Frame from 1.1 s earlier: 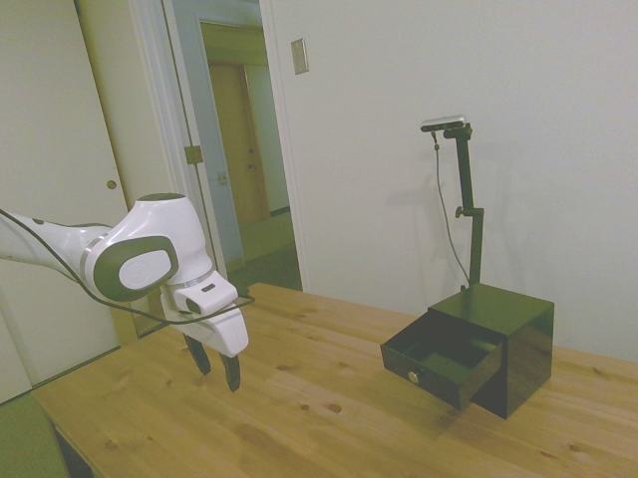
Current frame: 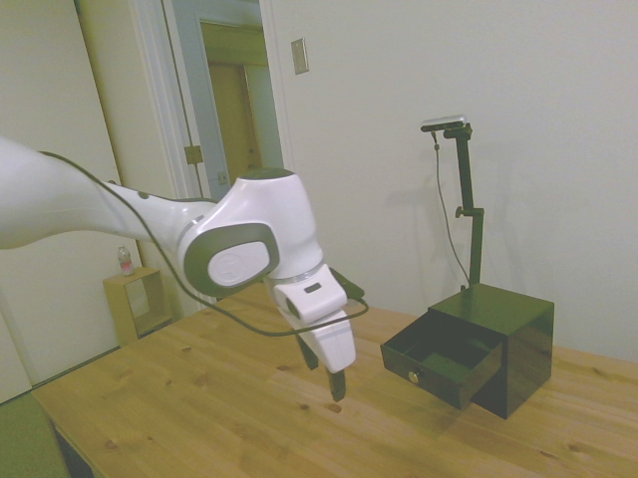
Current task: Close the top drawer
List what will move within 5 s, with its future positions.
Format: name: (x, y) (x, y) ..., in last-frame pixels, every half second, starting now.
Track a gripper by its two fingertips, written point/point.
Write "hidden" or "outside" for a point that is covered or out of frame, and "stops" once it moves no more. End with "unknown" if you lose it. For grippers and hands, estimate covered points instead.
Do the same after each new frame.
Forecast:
black drawer with metal knob: (444, 358) (444, 358) (444, 358) (444, 358) (444, 358) (446, 355) (454, 345) (468, 336) (480, 328) (485, 324) (485, 324)
gripper: (338, 396)/(315, 366) (387, 379)/(362, 354) (396, 392)/(370, 368) (391, 386)/(377, 375) (388, 375)/(384, 372) (396, 364)/(395, 364) (409, 354)/(409, 354) (427, 343)/(427, 343) (445, 335)/(445, 335) (450, 328)/(450, 328) (420, 330)/(420, 330)

